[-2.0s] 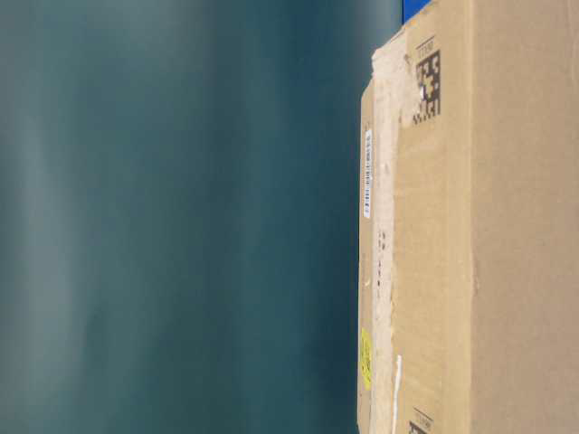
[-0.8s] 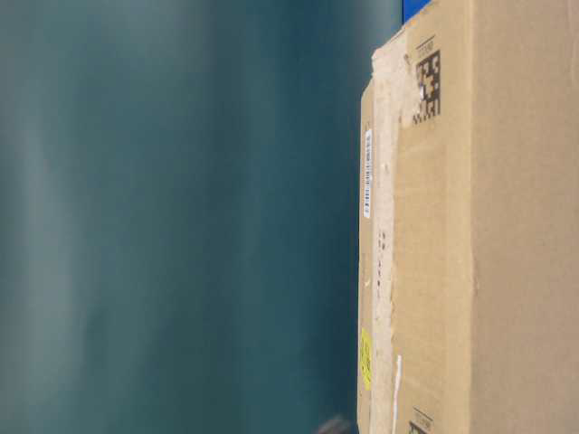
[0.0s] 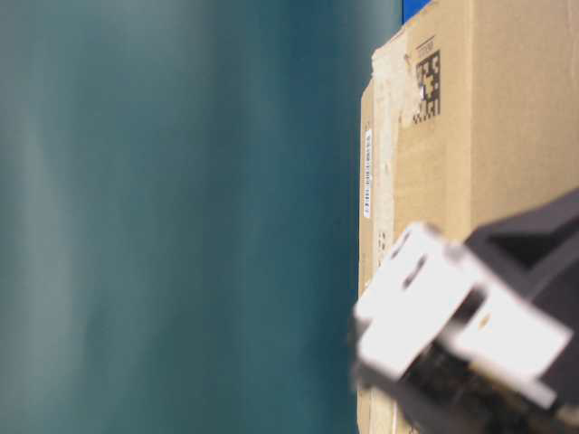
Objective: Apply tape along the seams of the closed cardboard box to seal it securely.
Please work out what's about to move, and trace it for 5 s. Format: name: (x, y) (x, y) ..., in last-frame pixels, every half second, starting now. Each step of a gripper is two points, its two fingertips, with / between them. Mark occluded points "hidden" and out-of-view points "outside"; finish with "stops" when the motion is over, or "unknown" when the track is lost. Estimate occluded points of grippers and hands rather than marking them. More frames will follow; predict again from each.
strip of tan tape: hidden hidden hidden (552, 156) (335, 215) (303, 232) (335, 249) (358, 264) (382, 280) stops
left gripper: outside outside outside (489, 177)/(504, 195) (242, 259)/(257, 267) (236, 259)/(246, 263) (282, 270)/(290, 275) (322, 296)/(330, 303) (363, 322)/(370, 331) stops

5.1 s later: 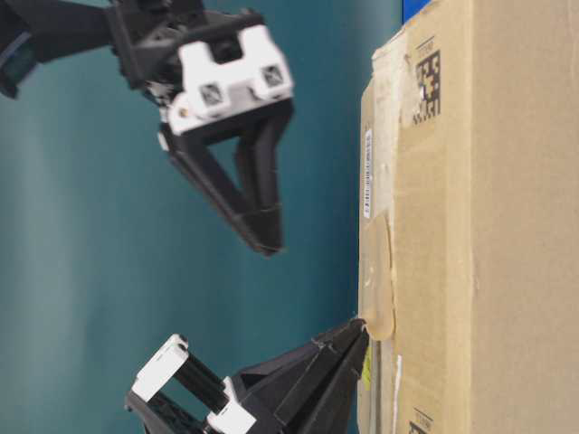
strip of tan tape: (380, 278) (381, 278) (385, 278) (384, 279) (382, 289) (380, 293) (373, 308) (380, 311) stops
left gripper: (360, 319)/(366, 329) (360, 319)/(366, 329) (361, 320)/(369, 327) (363, 323)/(371, 332) (365, 328)/(384, 349) (321, 297)/(383, 353) (305, 310)/(362, 372) (318, 340)/(370, 404) (265, 355)/(326, 407) (213, 368)/(235, 383) (260, 330)/(268, 335)
right gripper: (264, 253)/(276, 251) (355, 269)/(366, 269) (372, 267)/(384, 268) (372, 267)/(385, 268) (372, 267)/(385, 268) (371, 266)/(385, 267) (369, 264)/(382, 265) (370, 263)/(385, 263) (321, 235)/(334, 234) (251, 266)/(260, 263) (277, 314)/(285, 311)

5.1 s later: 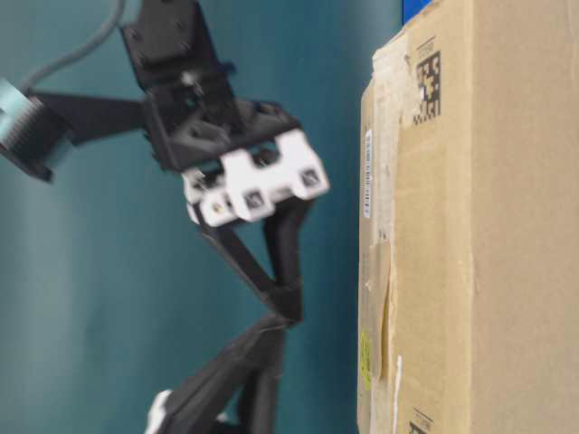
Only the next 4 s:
strip of tan tape: (380, 308) (386, 309) (397, 311) (396, 312) (387, 311) stops
left gripper: (276, 318)/(284, 324) (361, 298)/(370, 304) (387, 331)/(396, 336) (360, 339)/(370, 343) (311, 310)/(321, 315) (382, 281)/(393, 287) (364, 320)/(376, 325) (346, 359)/(358, 364) (328, 397)/(340, 403)
right gripper: (289, 325)/(297, 321) (354, 329)/(363, 327) (385, 294)/(393, 291) (360, 270)/(369, 266) (309, 266)/(319, 262) (370, 338)/(379, 334) (342, 295)/(352, 292) (314, 252)/(324, 249) (286, 209)/(296, 206)

